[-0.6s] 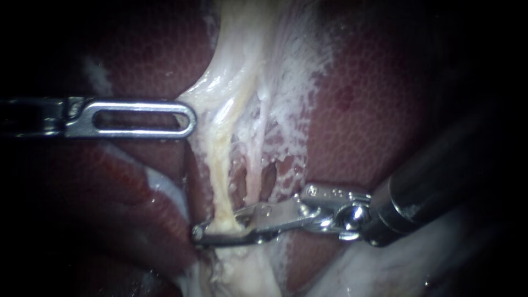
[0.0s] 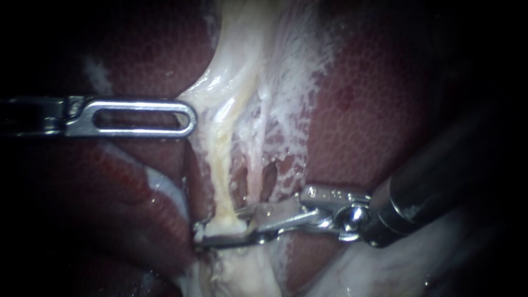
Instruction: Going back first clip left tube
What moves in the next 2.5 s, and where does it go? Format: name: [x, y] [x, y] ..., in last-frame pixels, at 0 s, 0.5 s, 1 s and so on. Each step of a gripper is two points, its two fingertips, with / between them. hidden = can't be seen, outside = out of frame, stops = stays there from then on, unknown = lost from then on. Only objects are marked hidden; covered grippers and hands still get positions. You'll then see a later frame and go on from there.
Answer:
right gripper: [199, 226]/[197, 243] [204, 219]/[207, 248] [208, 211]/[217, 254] [235, 195]/[247, 247] [296, 166]/[305, 222] [328, 135]/[336, 194]

